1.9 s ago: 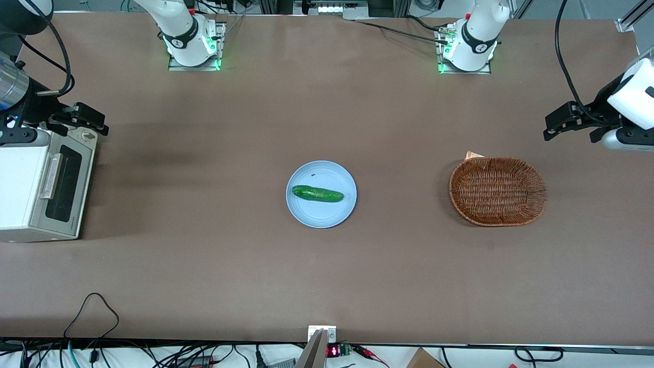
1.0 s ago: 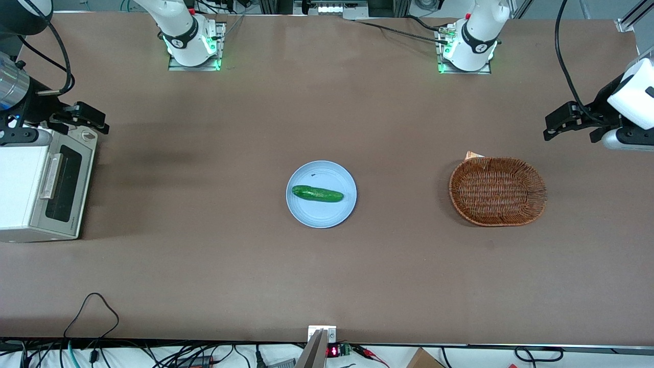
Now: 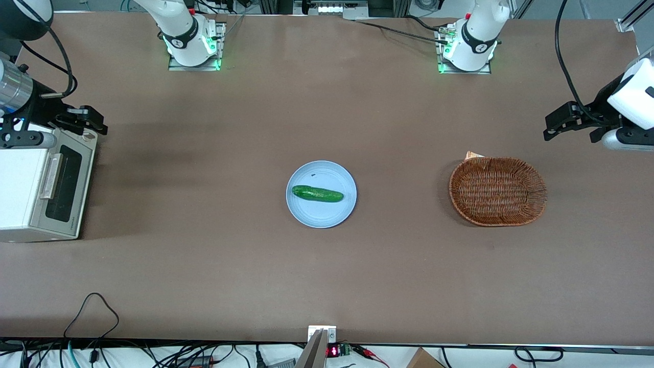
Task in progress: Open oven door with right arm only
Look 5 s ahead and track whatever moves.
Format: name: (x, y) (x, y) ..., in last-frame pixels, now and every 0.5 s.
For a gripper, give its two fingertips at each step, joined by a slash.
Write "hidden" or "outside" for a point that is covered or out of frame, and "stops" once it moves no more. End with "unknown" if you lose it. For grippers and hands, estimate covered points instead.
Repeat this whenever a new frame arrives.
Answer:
left gripper: (105, 134)/(107, 128) (97, 133)/(99, 127) (94, 129)/(96, 123) (86, 121)/(88, 113) (59, 161)/(61, 153) (49, 179)/(50, 171) (53, 180)/(50, 174) (54, 179)/(49, 175) (53, 179)/(47, 175) (53, 179)/(49, 175) (75, 180)/(71, 176)

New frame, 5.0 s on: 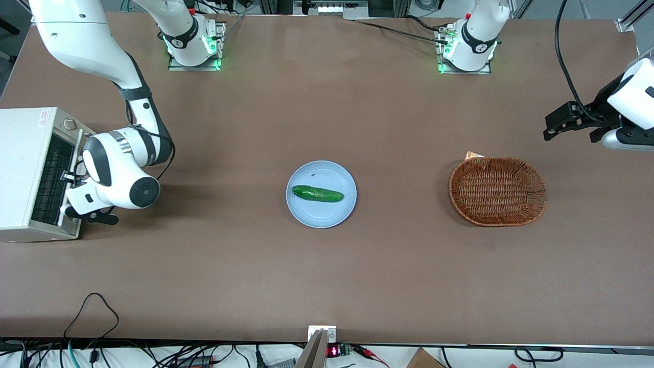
oven door with glass window: (74, 186) (86, 187) (98, 189) (104, 191) stops
left gripper: (75, 180)/(71, 176) (98, 182)/(94, 178) (121, 186)/(118, 182) (132, 190)/(130, 185) (135, 192)/(133, 186) (136, 192)/(135, 185) (128, 181)/(128, 174) (115, 165)/(116, 158) (103, 149)/(104, 143) (101, 147)/(103, 141) (106, 141)/(108, 135)

